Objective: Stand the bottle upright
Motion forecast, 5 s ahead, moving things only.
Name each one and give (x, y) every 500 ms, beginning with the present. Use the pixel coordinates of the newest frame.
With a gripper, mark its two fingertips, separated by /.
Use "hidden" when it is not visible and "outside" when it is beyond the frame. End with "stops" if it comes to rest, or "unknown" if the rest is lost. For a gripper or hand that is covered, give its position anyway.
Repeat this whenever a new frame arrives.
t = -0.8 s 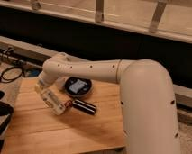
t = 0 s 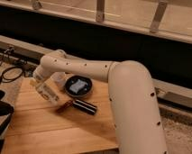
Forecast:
clear plastic bottle with white label: (47, 93) (44, 94) (45, 94) (44, 93) (40, 91) (40, 91) (39, 91) (38, 91) (38, 91) (37, 91) (36, 91)
robot's right gripper: (32, 83)/(34, 82) (31, 82)/(33, 80) (31, 83)/(33, 79) (27, 86)/(35, 76) (28, 81)/(30, 78) (28, 81)/(30, 78) (26, 83)/(30, 76) (25, 83)/(29, 76) (25, 81)/(27, 78) (25, 82)/(26, 79) (22, 85)/(27, 76)

